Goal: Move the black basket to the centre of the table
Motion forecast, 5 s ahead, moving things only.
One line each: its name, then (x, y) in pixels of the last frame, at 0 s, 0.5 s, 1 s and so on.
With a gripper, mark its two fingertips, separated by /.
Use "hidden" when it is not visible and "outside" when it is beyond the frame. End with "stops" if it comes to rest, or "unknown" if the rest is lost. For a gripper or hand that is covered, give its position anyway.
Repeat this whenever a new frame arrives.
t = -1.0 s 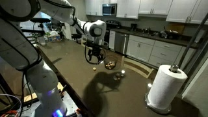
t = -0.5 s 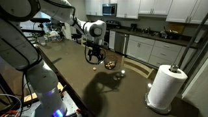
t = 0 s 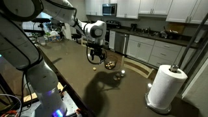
black wire basket: (110, 63) (110, 63) (110, 63) (110, 63) (110, 63) (110, 63) (108, 63) (105, 65) (101, 68) (99, 71) (98, 72)
gripper: (100, 64)/(93, 61) (107, 60)/(100, 58) (114, 58)/(108, 56) (118, 63)/(112, 60) (117, 66)/(113, 64) (115, 64)/(115, 64) (114, 64)/(114, 64) (111, 66)/(111, 66) (107, 69)/(107, 69) (105, 74)/(104, 74) (104, 77)/(102, 75)

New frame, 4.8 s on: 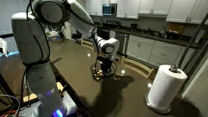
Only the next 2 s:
gripper: (104, 76)/(103, 75) (105, 77)/(100, 73) (105, 71)/(98, 67) (106, 66)/(99, 63) (110, 71)/(103, 67)

